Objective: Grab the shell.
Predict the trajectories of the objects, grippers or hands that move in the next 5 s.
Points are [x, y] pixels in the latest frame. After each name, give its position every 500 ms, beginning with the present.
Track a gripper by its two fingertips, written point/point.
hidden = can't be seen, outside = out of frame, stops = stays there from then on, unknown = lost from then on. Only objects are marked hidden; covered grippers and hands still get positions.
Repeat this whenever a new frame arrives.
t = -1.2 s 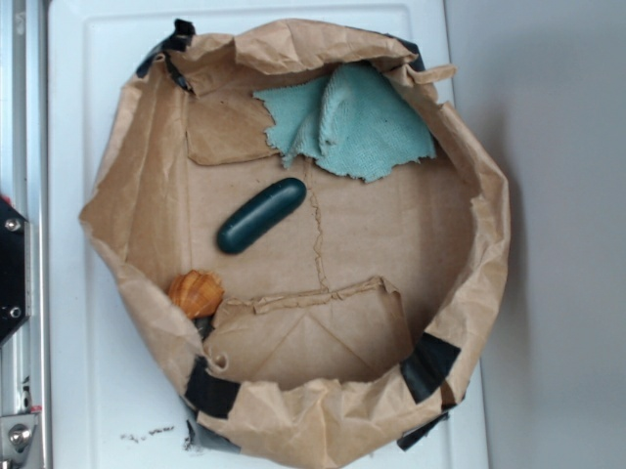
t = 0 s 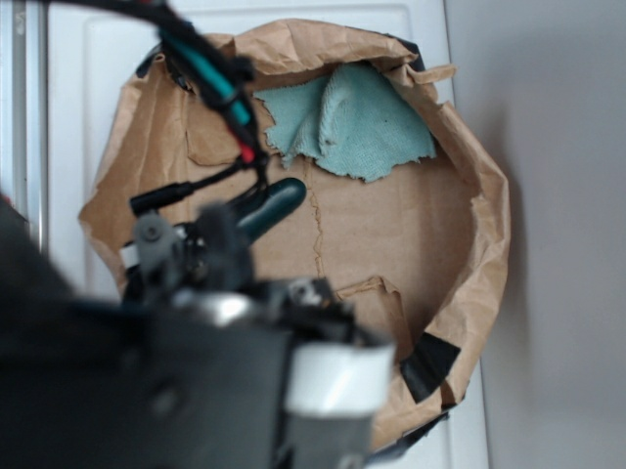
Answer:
orange spiral shell: hidden hidden hidden [195, 294] hidden hidden hidden [211, 251] stops
robot's right gripper: [196, 295]/[243, 424] [226, 241]/[297, 342] [226, 241]/[297, 342] [226, 229]/[296, 319] [211, 213]/[279, 286] [156, 237]/[209, 311] [158, 250]/[204, 323] [159, 264]/[185, 305] [192, 243]/[235, 299] [235, 229]/[289, 304] [244, 218]/[290, 289]

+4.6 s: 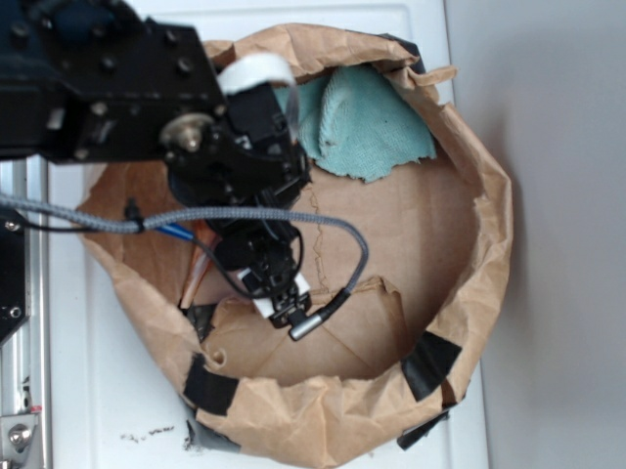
robot's right gripper: [236, 230]/[288, 304] [242, 216]/[286, 288] [230, 225]/[274, 297] [211, 224]/[259, 303] [204, 206]/[257, 283] [195, 207]/[256, 271] [189, 224]/[248, 287] [191, 239]/[249, 303] [192, 239]/[250, 303] [202, 252]/[251, 314] [196, 257]/[236, 308]

